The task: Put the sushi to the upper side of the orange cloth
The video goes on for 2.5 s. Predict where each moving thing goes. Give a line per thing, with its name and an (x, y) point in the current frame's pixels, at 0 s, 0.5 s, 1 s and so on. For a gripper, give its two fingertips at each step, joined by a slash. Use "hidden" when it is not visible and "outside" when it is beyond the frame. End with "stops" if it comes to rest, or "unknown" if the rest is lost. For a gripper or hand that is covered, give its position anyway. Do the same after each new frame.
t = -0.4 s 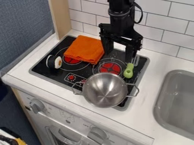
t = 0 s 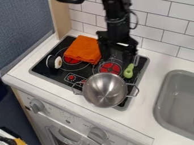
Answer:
sushi roll: (54, 62) (54, 62) (54, 62) (53, 61) (56, 59) (65, 53)
black robot gripper: (106, 60)/(126, 68) (69, 61)/(90, 65) (42, 61)/(64, 64) (40, 61)/(60, 64) (47, 61)/(64, 63) (59, 56)/(70, 57)

